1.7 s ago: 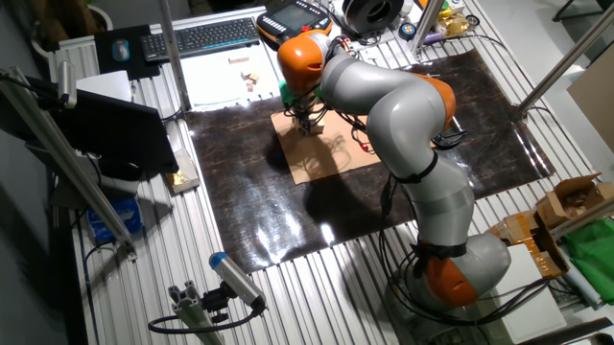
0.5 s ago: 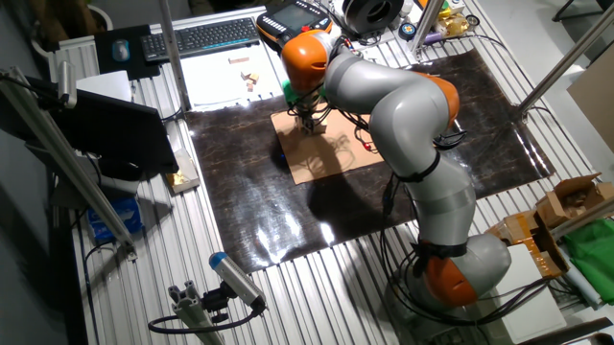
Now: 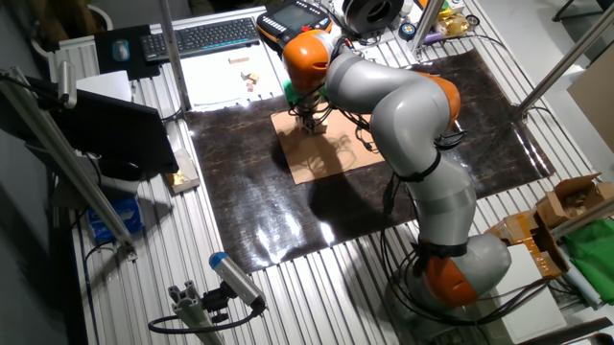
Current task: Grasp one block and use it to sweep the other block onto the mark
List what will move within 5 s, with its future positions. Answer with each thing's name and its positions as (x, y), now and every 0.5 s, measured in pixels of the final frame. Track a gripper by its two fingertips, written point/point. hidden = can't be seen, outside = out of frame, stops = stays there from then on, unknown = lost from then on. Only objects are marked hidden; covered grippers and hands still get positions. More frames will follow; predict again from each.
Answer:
wooden block: (312, 130) (313, 130) (315, 130) (316, 130) (317, 130) (319, 130) (320, 130) (322, 130) stops
light wooden block: (322, 127) (323, 127) (325, 127) (326, 127) (328, 127) (329, 127) (330, 127) (332, 127) stops
gripper: (303, 118)/(306, 130) (305, 118)/(307, 130) (306, 118)/(309, 130) (308, 118)/(311, 130) (309, 118)/(312, 130) (310, 118)/(313, 131) (312, 118)/(314, 130) (314, 117)/(316, 130) stops

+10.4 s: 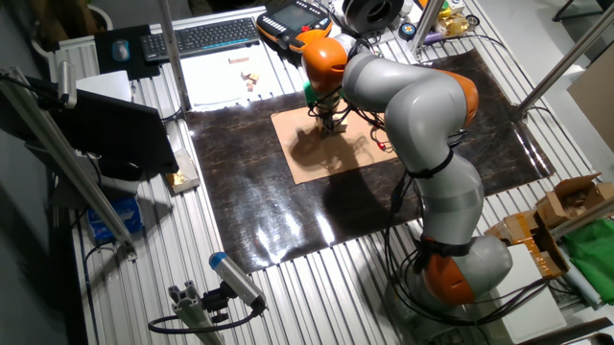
wooden block: (328, 131) (329, 131) (330, 131) (333, 130) (335, 130) (338, 130) (340, 129) (342, 129) stops
light wooden block: (341, 126) (341, 126) (342, 126) (343, 126) (346, 126) (348, 126) (350, 126) (352, 125) stops
gripper: (323, 119)/(326, 131) (324, 119)/(326, 131) (324, 119)/(327, 131) (326, 118)/(329, 131) (328, 118)/(331, 131) (330, 118)/(333, 131) (332, 118)/(335, 131) (334, 118)/(337, 130) stops

